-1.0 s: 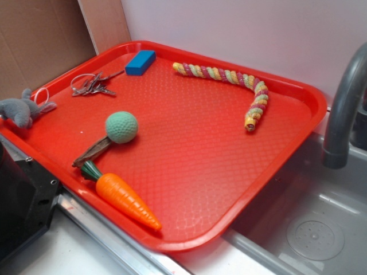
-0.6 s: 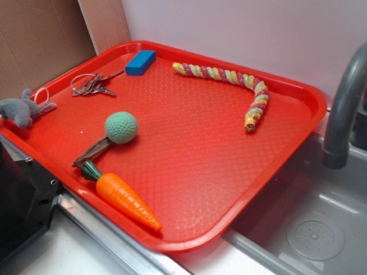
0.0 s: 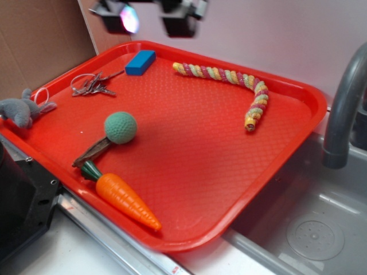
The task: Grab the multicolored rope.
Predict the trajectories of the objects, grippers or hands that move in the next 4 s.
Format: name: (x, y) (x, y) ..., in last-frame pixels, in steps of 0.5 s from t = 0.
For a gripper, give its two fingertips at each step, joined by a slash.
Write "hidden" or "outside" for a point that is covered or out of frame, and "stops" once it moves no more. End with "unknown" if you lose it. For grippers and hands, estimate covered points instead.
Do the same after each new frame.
multicolored rope: (236, 78) (236, 78) (236, 78) (236, 78) (236, 78) (229, 78) (222, 78) (209, 61) (153, 24)
robot's right gripper: (134, 34)/(181, 36) (193, 60)/(233, 65) (194, 60)/(234, 65) (220, 74)/(265, 78) (244, 98)/(290, 106) (238, 117)/(282, 124) (234, 117)/(254, 120) (189, 62)/(206, 64) outside

